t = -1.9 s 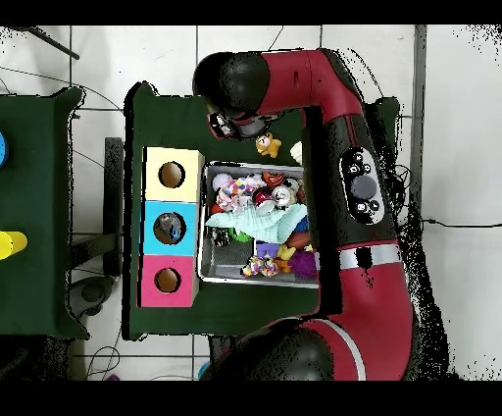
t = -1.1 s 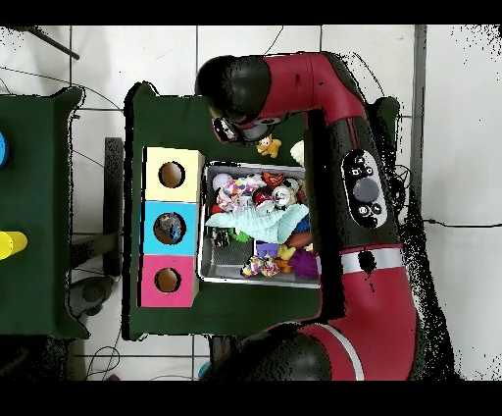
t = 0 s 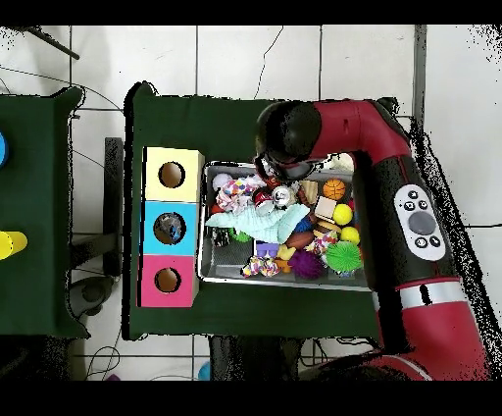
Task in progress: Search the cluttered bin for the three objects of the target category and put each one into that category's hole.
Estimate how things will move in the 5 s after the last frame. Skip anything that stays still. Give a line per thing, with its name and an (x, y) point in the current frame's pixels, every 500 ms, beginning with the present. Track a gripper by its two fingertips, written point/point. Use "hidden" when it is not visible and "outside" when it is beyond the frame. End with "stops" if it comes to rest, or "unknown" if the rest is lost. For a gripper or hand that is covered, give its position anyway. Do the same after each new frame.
blue spiky ball: (303, 224) (303, 224) (303, 224) hidden hidden hidden hidden hidden hidden hidden (312, 220)
gripper: (273, 172)/(287, 165) (283, 192)/(297, 185) (298, 216)/(311, 208) (305, 225)/(318, 218) (299, 221)/(311, 215) (294, 225)/(306, 219) (293, 219)/(304, 212) (295, 216)/(295, 216) (292, 217)/(292, 217) (292, 217)/(292, 217) (300, 221)/(300, 221)

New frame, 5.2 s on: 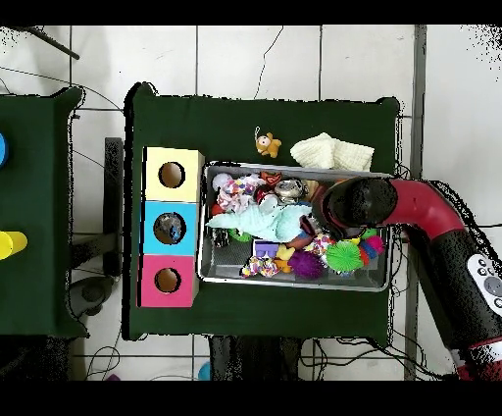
light blue cloth: (262, 221) (276, 223) (305, 231) (328, 240) (326, 242) (320, 240) (318, 237) (318, 232) (316, 220) (310, 208) (303, 200)
blue spiky ball: (312, 220) (326, 217) (339, 221) (349, 229) (346, 231) (340, 229) (338, 226) (338, 220) (341, 207) (340, 194) (329, 192)
gripper: (306, 222)/(306, 222) (325, 223)/(325, 223) (347, 234)/(347, 234) (362, 244)/(362, 244) (355, 246)/(355, 246) (349, 241)/(349, 241) (348, 241)/(348, 241) (347, 235)/(347, 235) (355, 220)/(355, 220) (361, 222)/(376, 213) (381, 252)/(395, 242)

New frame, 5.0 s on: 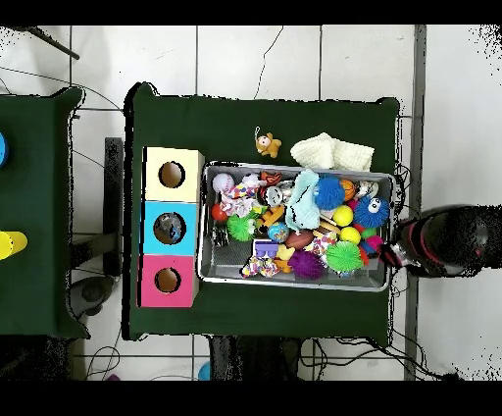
gripper: (380, 247)/(394, 237) (379, 265)/(393, 255) (355, 241)/(369, 230) (309, 236)/(321, 223) (276, 240)/(287, 227) (266, 247)/(277, 235) (271, 258)/(282, 247) (267, 269)/(277, 258) (264, 265)/(275, 255) (255, 256)/(265, 246) (239, 247)/(250, 236)

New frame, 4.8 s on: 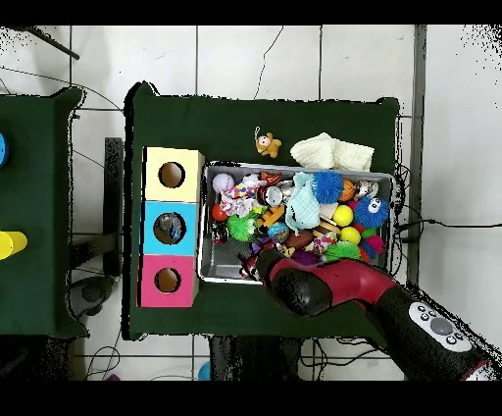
crushed red can: (271, 195) (271, 195) (271, 195) (271, 195) (271, 195) (272, 194) (272, 195) (271, 196) (271, 197) (268, 204) (267, 206)
crumpled polka-dot paper: (241, 196) (241, 196) (241, 196) (241, 196) (241, 195) (243, 194) (242, 194) (241, 193) stops
green spiky ball: (241, 228) (241, 227) (240, 225) (239, 226) (240, 225) (240, 225) (240, 226) (239, 224) stops
gripper: (245, 251)/(256, 241) (237, 236)/(247, 226) (237, 222)/(249, 212) (234, 223)/(245, 213) (237, 223)/(248, 213) (246, 208)/(259, 199) (250, 208)/(263, 201) (233, 218)/(245, 211) (225, 215)/(237, 207) (228, 205)/(240, 197) (227, 218)/(238, 208)

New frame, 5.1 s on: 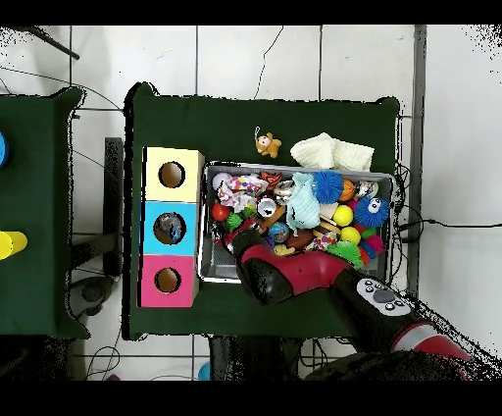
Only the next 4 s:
crushed red can: (267, 206) (267, 206) (267, 201) (267, 192) (265, 189) (264, 189) (250, 201) (239, 211) (238, 210)
crumpled polka-dot paper: (241, 191) (240, 191) (240, 192) (239, 193) (239, 193) (237, 192) (236, 196) stops
gripper: (229, 221)/(239, 212) (241, 225)/(252, 216) (248, 223)/(259, 214) (259, 209)/(271, 201) (257, 201)/(270, 192) (246, 195)/(259, 187) (235, 205)/(247, 197) (227, 207)/(240, 198) (227, 205)/(239, 197)

